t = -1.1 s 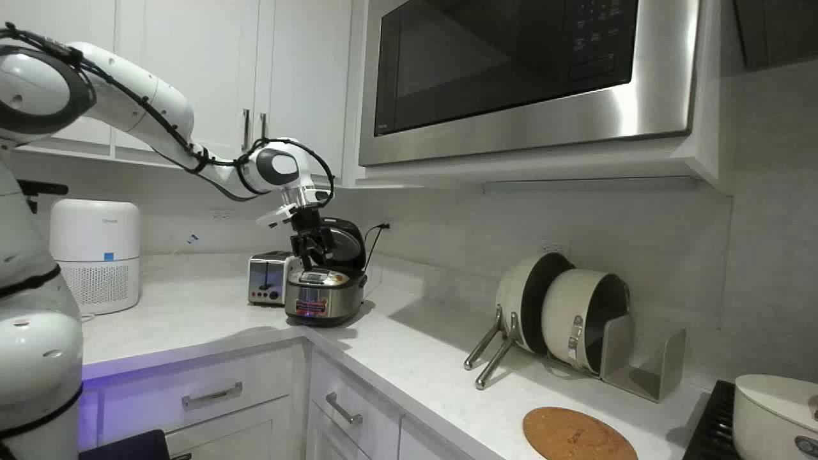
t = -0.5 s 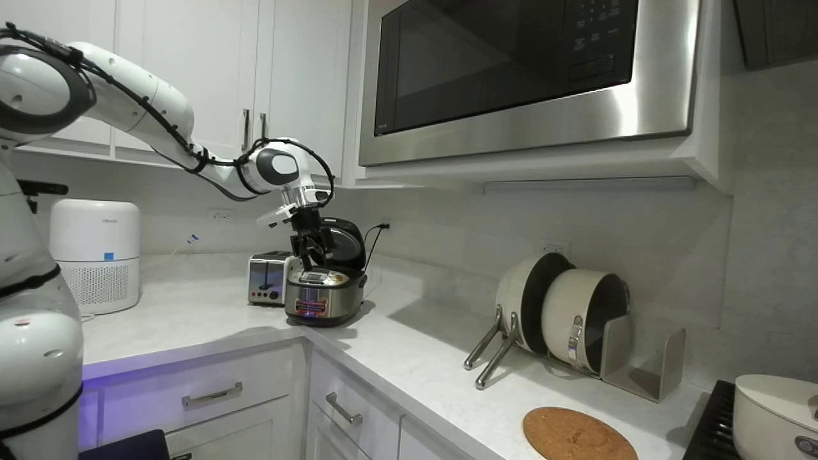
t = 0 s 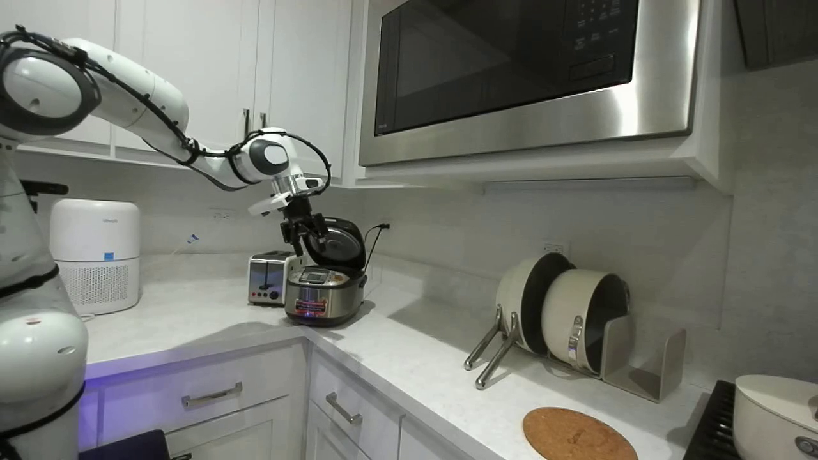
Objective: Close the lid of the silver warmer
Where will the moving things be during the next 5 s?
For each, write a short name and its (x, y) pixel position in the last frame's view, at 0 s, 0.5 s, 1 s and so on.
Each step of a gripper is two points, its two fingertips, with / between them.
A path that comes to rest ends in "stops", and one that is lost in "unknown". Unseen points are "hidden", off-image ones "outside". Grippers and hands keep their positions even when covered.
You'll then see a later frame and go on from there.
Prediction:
gripper: (323, 251)/(301, 255) (316, 223)/(298, 227) (308, 210)/(304, 211) (308, 204)/(308, 204) (314, 201)/(314, 201) (322, 209)/(321, 209) (333, 213)/(332, 213) (335, 216)/(335, 216) (335, 217)/(335, 217) (335, 219)/(335, 219) (334, 234)/(334, 234)

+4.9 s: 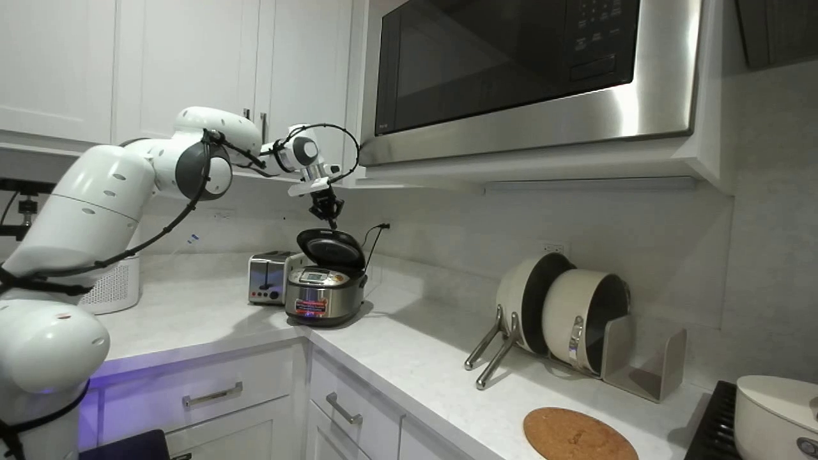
silver rice cooker lid: (331, 249) (328, 260) (327, 265) stops
gripper: (334, 228)/(334, 228) (333, 246)/(333, 246) (331, 258)/(331, 258) (330, 260)/(330, 260) (330, 260)/(330, 260) (334, 261)/(326, 262) (336, 252)/(316, 254) (331, 229)/(309, 231) (333, 203)/(311, 206) (335, 184)/(315, 189) (327, 179)/(309, 187)

